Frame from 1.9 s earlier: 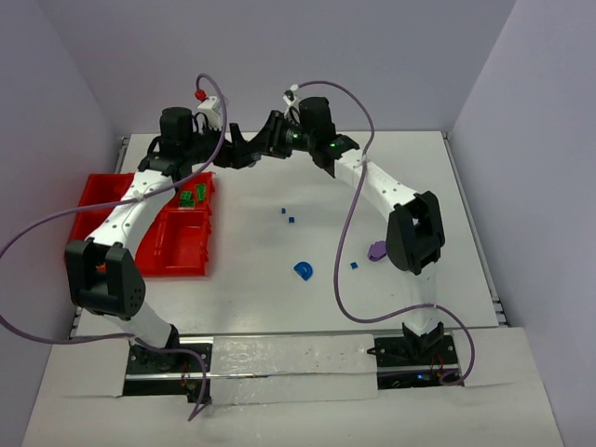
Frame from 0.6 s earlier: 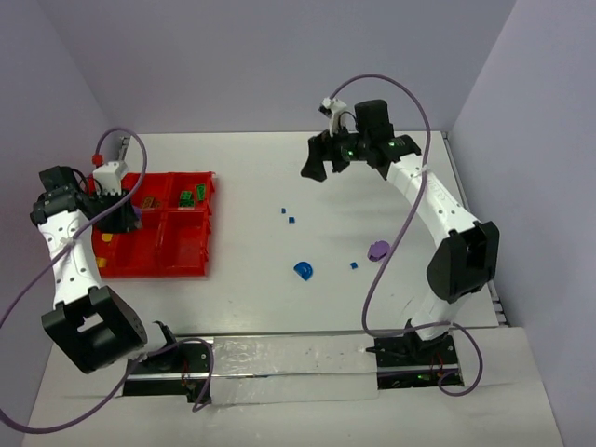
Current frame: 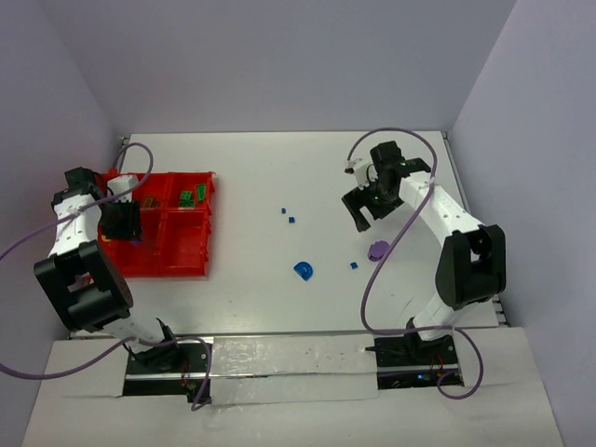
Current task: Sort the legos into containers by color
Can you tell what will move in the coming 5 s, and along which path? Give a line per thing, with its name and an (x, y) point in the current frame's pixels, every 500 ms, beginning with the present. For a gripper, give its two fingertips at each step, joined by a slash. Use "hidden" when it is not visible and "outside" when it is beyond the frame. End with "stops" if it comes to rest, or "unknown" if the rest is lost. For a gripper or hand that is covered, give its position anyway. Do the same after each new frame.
thin purple lego: (136, 240) (144, 242) (152, 244) stops
round purple lego: (378, 250) (377, 250) (375, 250) (367, 247) (359, 240) (359, 239) (298, 141) (272, 136) hidden hidden (216, 167)
robot's left gripper: (133, 239)/(143, 238) (130, 236)/(148, 236) (128, 234)/(147, 233) (125, 229)/(148, 229) (123, 221)/(150, 222) (128, 197)/(156, 198) (210, 162)/(233, 168) (256, 145)/(279, 150) (260, 132)/(279, 136) (260, 132)/(271, 134) (197, 168)/(208, 173)
robot's right gripper: (359, 230)/(382, 214) (373, 249)/(397, 233) (368, 259)/(389, 247) (365, 258)/(377, 251) (352, 242)/(373, 229) (351, 243)/(359, 238) (286, 134)/(295, 138) (262, 133)/(268, 141) (258, 130)/(264, 138) (254, 123)/(266, 143) (276, 145)/(295, 154)

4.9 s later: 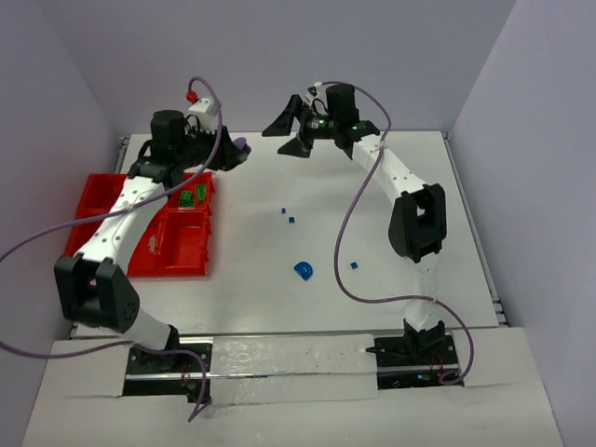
round purple lego: (239, 148) (154, 218) (136, 235) (130, 231) (139, 240) hidden hidden (136, 245) (136, 245) (136, 245) hidden
blue half-round lego: (303, 270) (303, 270) (303, 270) (303, 270) (303, 270) (303, 270) (303, 270) (303, 270) (303, 270) (293, 261) (243, 216)
robot's left gripper: (234, 153)/(244, 156) (146, 225)/(159, 227) (128, 242)/(142, 241) (123, 233)/(137, 233) (120, 230)/(142, 230) (216, 210)/(227, 223) (280, 256)/(288, 268) (296, 260)/(306, 271) (297, 262)/(306, 272) (299, 264)/(304, 270) (241, 212)/(248, 217)
robot's right gripper: (263, 135)/(278, 151) (295, 173)/(315, 167) (306, 201)/(326, 189) (313, 214)/(332, 200) (329, 213)/(349, 200) (351, 224)/(372, 216) (356, 214)/(380, 212) (355, 212)/(379, 211) (357, 212)/(381, 210) (361, 214)/(385, 213) (362, 220)/(386, 218)

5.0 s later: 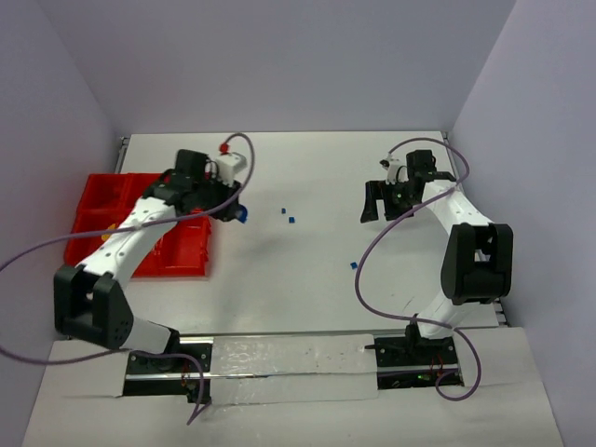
blue half-round lego: (239, 213) (180, 231) (182, 239) (185, 247) (186, 249) (186, 249) (186, 249) (186, 249) hidden hidden hidden
small blue lego: (354, 265) (354, 265) (354, 265) (354, 265) hidden hidden hidden (288, 239) (281, 257) (280, 263) hidden
robot's left gripper: (234, 210)/(241, 214) (173, 228)/(182, 231) (173, 235)/(183, 239) (172, 232)/(186, 238) (168, 226)/(188, 233) (167, 222)/(187, 229) (208, 200)/(225, 214) (258, 217)/(264, 235) (271, 244)/(270, 263) (279, 258)/(276, 274) (282, 259)/(281, 268)
robot's right gripper: (362, 220)/(386, 218) (361, 223)/(385, 220) (358, 245)/(372, 238) (354, 260)/(364, 253) (350, 269)/(361, 261) (354, 266)/(355, 265) (312, 240)/(313, 239) (289, 248)/(289, 248) (282, 265)/(281, 265) stops

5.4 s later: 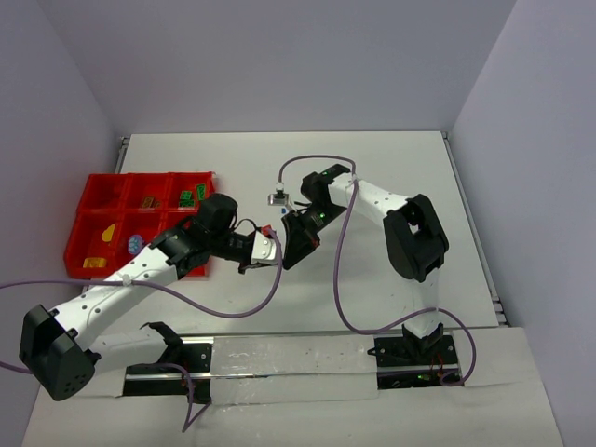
small blue lego: hidden (279, 356) (292, 402) (298, 422) stops
robot's left gripper: (284, 264)/(284, 264) (267, 261)/(267, 261) (256, 275)/(255, 288) (265, 299)/(261, 312) (277, 303)/(272, 317) (287, 256)/(288, 265) (292, 215)/(299, 218) (288, 216)/(299, 217) (285, 220)/(294, 221) (291, 221)/(291, 221) (223, 196)/(223, 196)
robot's right gripper: (283, 268)/(283, 268) (288, 265)/(281, 262) (304, 254)/(317, 243) (331, 274)/(348, 256) (343, 271)/(361, 252) (355, 265)/(376, 247) (359, 257)/(382, 244) (359, 257)/(382, 245) (359, 258)/(382, 245) (359, 258)/(382, 245) (349, 266)/(367, 248)

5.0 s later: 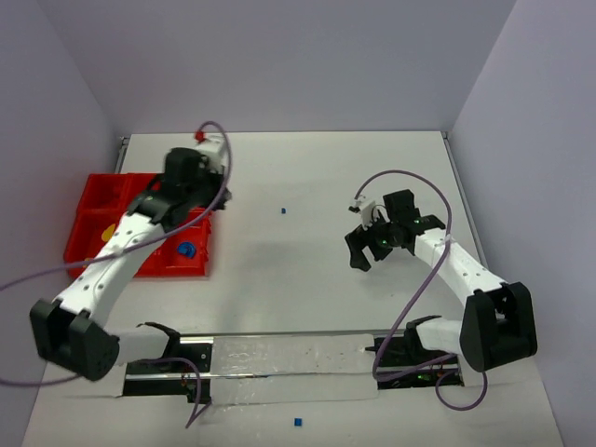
small blue lego: (283, 210) (283, 210) (283, 210) (283, 210) (283, 210) hidden hidden hidden hidden hidden (197, 259)
robot's left gripper: (231, 197)/(231, 197) (190, 242)/(190, 242) (194, 250)/(194, 250) (180, 243)/(200, 242) (241, 197)/(258, 203) (274, 219)/(285, 222) (280, 211)/(291, 213) (287, 210)/(288, 211) (259, 197)/(260, 197) (197, 234)/(197, 234) (179, 245)/(194, 244)
robot's right gripper: (351, 265)/(369, 247) (326, 305)/(325, 275) (321, 349)/(298, 324) (323, 344)/(300, 319) (331, 293)/(330, 264) (339, 285)/(346, 258) (337, 281)/(348, 255) (339, 282)/(349, 256) (336, 293)/(342, 264) (316, 334)/(307, 302) (303, 368)/(285, 339)

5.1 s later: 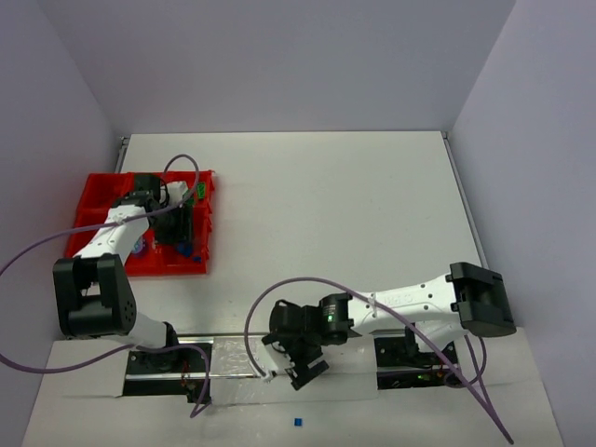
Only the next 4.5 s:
robot's left gripper: (179, 244)/(196, 243) (181, 220)/(205, 220) (184, 217)/(208, 218) (185, 219)/(209, 221) (187, 219)/(211, 221) (187, 219)/(210, 221) (187, 221)/(211, 224) (187, 223)/(210, 226) (185, 221)/(209, 225) (183, 204)/(208, 209)
robot's right gripper: (304, 374)/(285, 347) (311, 409)/(297, 398) (313, 434)/(294, 424) (302, 433)/(284, 425) (301, 426)/(285, 420) (304, 420)/(289, 415) (305, 422)/(290, 418) (301, 425)/(293, 422) (298, 421)/(292, 418) (258, 296)/(257, 290)

